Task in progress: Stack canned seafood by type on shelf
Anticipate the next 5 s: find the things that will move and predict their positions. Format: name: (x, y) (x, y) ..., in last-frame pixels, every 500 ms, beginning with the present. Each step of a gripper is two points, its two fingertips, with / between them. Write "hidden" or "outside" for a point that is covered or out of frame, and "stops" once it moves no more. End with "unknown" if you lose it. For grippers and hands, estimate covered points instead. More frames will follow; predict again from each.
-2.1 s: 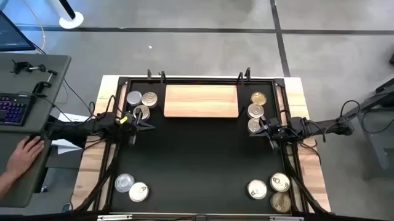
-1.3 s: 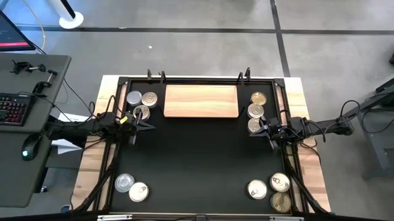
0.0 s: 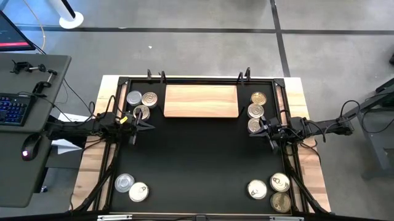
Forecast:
silver can with pink label: (255, 126) (255, 126) (255, 126) (255, 126) (255, 126) (251, 128) (229, 139) (221, 142) (214, 145) stops
left gripper: (155, 127)/(155, 128) (155, 127)/(155, 128) (155, 127)/(155, 128) (155, 127)/(155, 128) (153, 123)/(153, 123) (161, 125)/(161, 126) (183, 136)/(183, 138) (194, 140)/(194, 141) (205, 143)/(205, 144) stops
right gripper: (249, 134)/(249, 136) (249, 134)/(249, 136) (256, 123)/(256, 130) (259, 120)/(260, 134) (252, 118)/(252, 134) (248, 122)/(250, 136) (226, 132)/(230, 146) (224, 135)/(228, 149) (221, 139)/(225, 151) (219, 138)/(224, 152) (216, 138)/(221, 153)

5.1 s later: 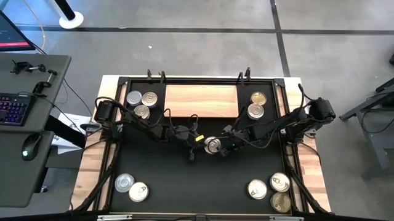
silver can with pink label: (212, 145) (207, 146) (201, 148) (194, 152) (190, 155) hidden hidden hidden hidden hidden hidden
left gripper: (207, 144)/(207, 145) (205, 144)/(205, 145) (200, 144)/(200, 145) (188, 138)/(188, 139) (168, 127)/(168, 128) (170, 123)/(170, 124) (172, 119)/(172, 120) (177, 118)/(177, 119) (180, 119)/(180, 120) stops
right gripper: (215, 138)/(220, 153) (211, 139)/(216, 153) (207, 137)/(213, 152) (202, 138)/(209, 153) (193, 143)/(200, 157) (200, 126)/(205, 140) (207, 110)/(209, 124) (219, 95)/(219, 109) (227, 90)/(227, 104) (229, 88)/(229, 105) (228, 87)/(228, 107)

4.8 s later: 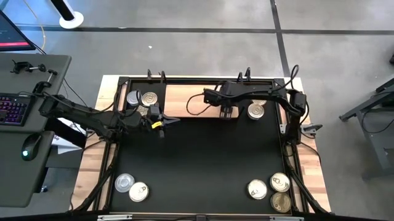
silver can with blue label: (255, 111) (255, 111) (255, 111) (255, 111) (253, 114) (241, 129) (230, 143) (220, 149) (212, 153) (209, 154) (205, 154)
left gripper: (180, 119)/(180, 120) (180, 119)/(180, 120) (182, 120)/(182, 121) (183, 122)/(183, 123) (185, 126)/(185, 127) (190, 134)/(190, 135) (195, 142)/(195, 143) (200, 147)/(200, 147) (203, 150)/(203, 151) stops
right gripper: (230, 87)/(230, 107) (227, 87)/(226, 107) (235, 112)/(236, 135) (244, 119)/(246, 142) (250, 106)/(251, 123) (239, 121)/(242, 137) (228, 136)/(232, 151) (222, 142)/(227, 156) (217, 144)/(223, 159) (213, 146)/(219, 161) (208, 147)/(214, 161)

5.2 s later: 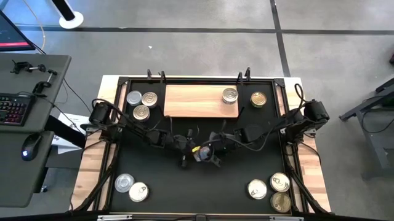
silver can with blue label: (203, 153) (196, 157) (194, 158) (193, 159) (194, 158) hidden hidden hidden hidden hidden (214, 95)
left gripper: (200, 152)/(200, 153) (186, 144)/(186, 145) (176, 138)/(176, 139) (169, 132)/(169, 133) (170, 124)/(170, 125) (172, 121)/(172, 123) (174, 123)/(174, 124) (175, 122)/(175, 124) (176, 122)/(176, 123) (178, 125)/(178, 125) (182, 128)/(182, 129)
right gripper: (205, 147)/(211, 161) (200, 146)/(209, 161) (195, 149)/(204, 164) (190, 152)/(199, 166) (198, 129)/(203, 143) (213, 90)/(213, 105) (213, 89)/(213, 103) (214, 88)/(214, 104) (216, 87)/(216, 107) (216, 90)/(215, 112) (233, 132)/(235, 156)

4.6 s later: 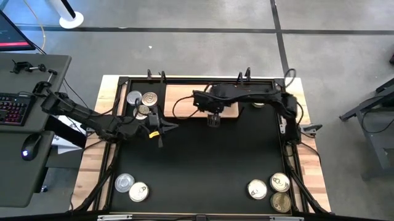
pale gold pull-tab can: (257, 189) (257, 189) hidden (238, 183) (221, 169) (208, 158) (207, 157) (207, 156) (206, 155) (204, 155) (203, 157)
left gripper: (179, 125)/(179, 126) (183, 128)/(183, 130) (198, 149)/(198, 150) (202, 158)/(202, 159) (192, 156)/(192, 157) (199, 155)/(199, 156) (206, 155)/(206, 156) (204, 153)/(204, 155) (203, 153)/(203, 155) (199, 156)/(199, 157) (181, 150)/(181, 152)
right gripper: (215, 91)/(215, 113) (238, 142)/(240, 166) (247, 170)/(255, 187) (240, 178)/(250, 192) (217, 162)/(224, 176) (216, 161)/(223, 177) (218, 161)/(223, 176) (211, 151)/(213, 166) (207, 149)/(209, 165) (206, 148)/(207, 165) (202, 144)/(204, 162)

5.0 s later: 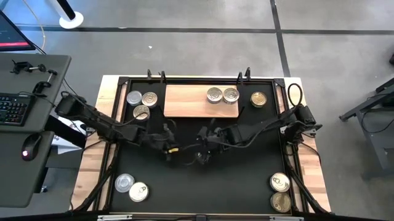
pale gold pull-tab can: (203, 157) (203, 159) hidden hidden hidden (223, 97) (215, 93) stops
left gripper: (181, 150)/(181, 152) (177, 148)/(177, 149) (178, 151)/(178, 153) (179, 155)/(179, 156) (189, 139)/(189, 140) (202, 122)/(202, 123) (201, 101)/(201, 102) (197, 92)/(197, 94) stops
right gripper: (202, 144)/(204, 162) (203, 148)/(203, 165) (203, 145)/(203, 161) (203, 142)/(203, 157) (219, 110)/(217, 125) (224, 90)/(222, 104) (217, 87)/(214, 101) stops

